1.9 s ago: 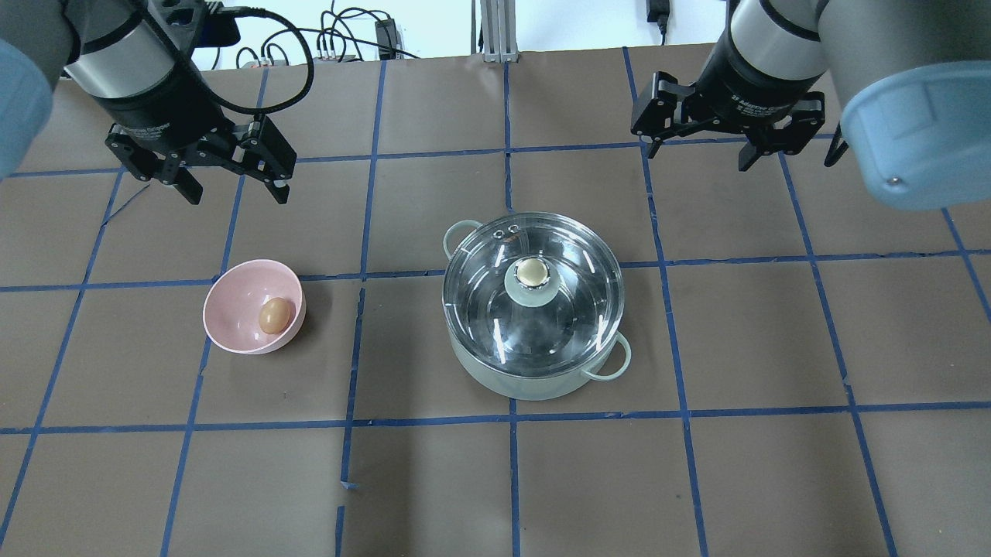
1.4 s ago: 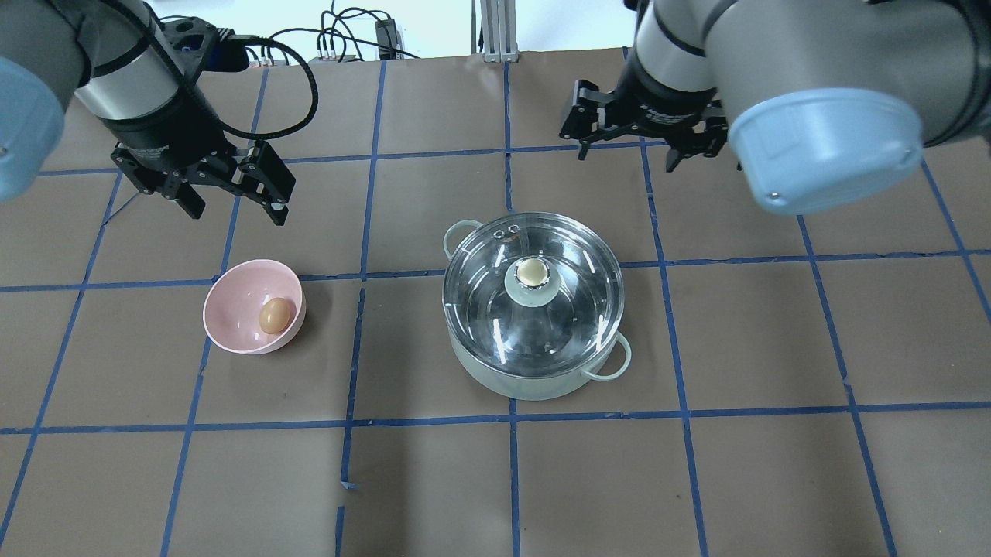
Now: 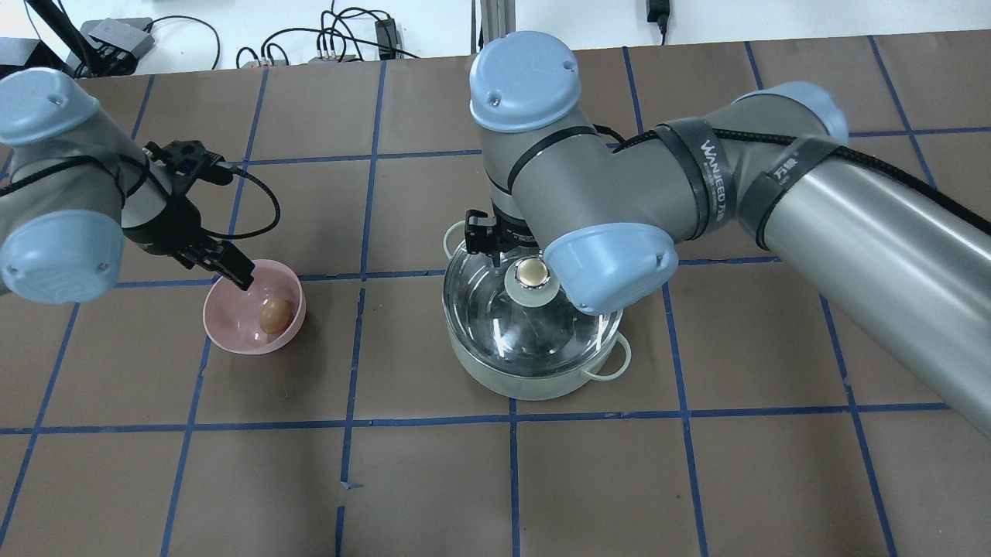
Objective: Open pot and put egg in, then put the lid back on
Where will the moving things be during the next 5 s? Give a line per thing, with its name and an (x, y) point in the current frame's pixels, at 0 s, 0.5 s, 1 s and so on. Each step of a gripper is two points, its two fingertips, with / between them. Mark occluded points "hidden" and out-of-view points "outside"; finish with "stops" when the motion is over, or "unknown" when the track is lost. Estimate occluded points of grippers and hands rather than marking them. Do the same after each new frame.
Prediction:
glass pot lid with knob: (533, 292) (533, 292) (532, 291) (539, 266) (578, 227) (666, 191) (716, 172) (724, 172) (729, 174) (735, 174) (738, 173)
robot's left gripper: (192, 264)/(243, 284) (205, 277)/(252, 300) (202, 277)/(252, 296) (213, 297)/(265, 307) (216, 303)/(269, 309) (221, 311)/(274, 313) (225, 306)/(276, 308) (227, 308)/(278, 309) (229, 310)/(279, 312) (233, 312)/(281, 313) (238, 312)/(281, 313)
robot's right gripper: (501, 262)/(569, 265) (498, 274)/(564, 278) (505, 278)/(553, 282) (513, 264)/(550, 267) (564, 199)/(605, 204) (673, 156)/(717, 159) (704, 147)/(749, 151) (711, 147)/(756, 151) (716, 151)/(762, 155) (721, 152)/(768, 155) (725, 151)/(771, 154)

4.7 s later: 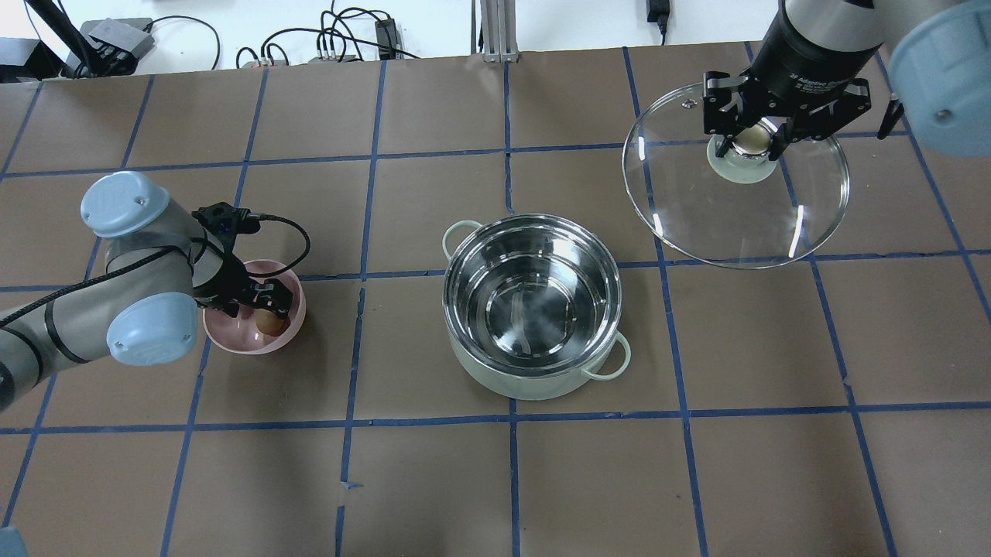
glass pot lid with knob: (737, 173) (739, 173) (739, 173) (739, 173) (740, 172) (740, 172) (749, 170) (768, 166) stops
brown egg: (269, 320) (264, 320) (261, 318) (256, 303) (259, 262) (326, 236) (413, 239) (488, 262) (520, 281) (528, 277) (531, 273)
robot's left gripper: (235, 311)/(281, 313) (245, 312)/(276, 314) (247, 311)/(273, 312) (243, 298)/(269, 299) (242, 257)/(270, 259) (305, 220)/(336, 219) (407, 234)/(439, 228) (475, 260)/(506, 252) (504, 278)/(534, 272) (511, 275)/(540, 269) (515, 267)/(544, 261)
robot's right gripper: (723, 151)/(769, 155) (725, 151)/(772, 154) (726, 151)/(773, 154) (726, 151)/(773, 155) (726, 148)/(773, 151) (726, 147)/(773, 151) (734, 146)/(781, 149) (759, 142)/(806, 145) stops

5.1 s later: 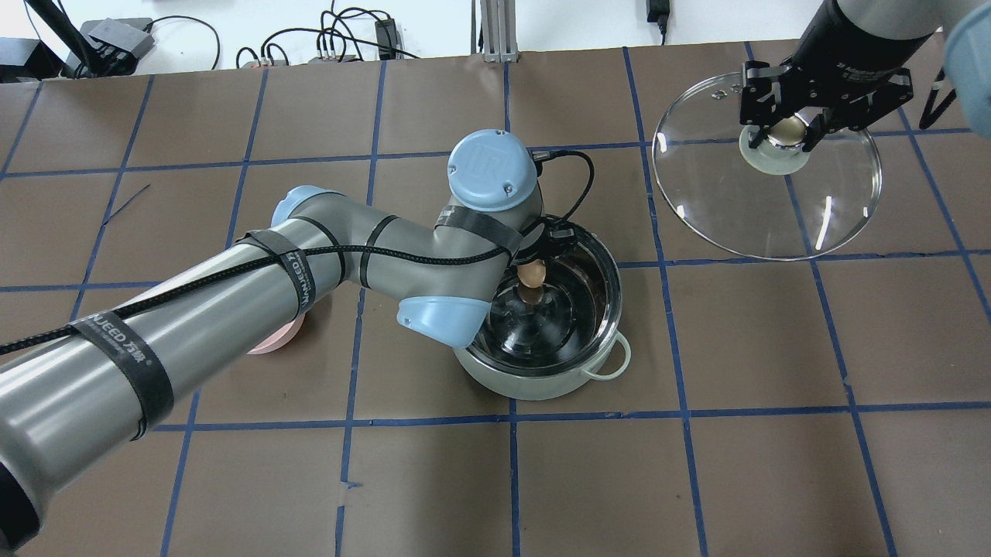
glass pot lid with knob: (766, 166) (761, 166) (725, 171) (600, 203) (531, 247) (523, 265) (525, 281) (527, 294) stops
robot's left gripper: (513, 265)/(546, 259) (476, 237)/(532, 222) (406, 230)/(469, 213) (303, 227)/(377, 219) (198, 197)/(277, 203) (184, 200)/(261, 203) (176, 200)/(255, 203) (180, 201)/(258, 204) stops
robot's right gripper: (757, 142)/(804, 145) (755, 141)/(803, 145) (717, 146)/(764, 150) (585, 180)/(629, 186) (507, 225)/(547, 230) (506, 252)/(545, 256) (511, 271)/(550, 274) stops

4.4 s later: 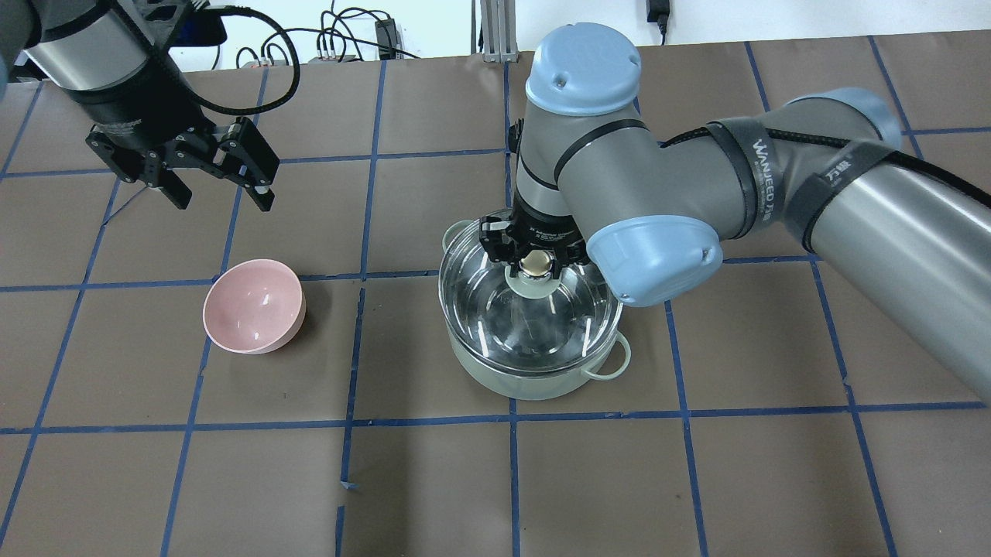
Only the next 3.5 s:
robot's right gripper: (516, 272)/(553, 274) (516, 273)/(553, 275) (516, 274)/(553, 276) (514, 273)/(555, 276) (521, 249)/(566, 252) (608, 140)/(672, 151) (694, 108)/(777, 123) (703, 113)/(787, 128)

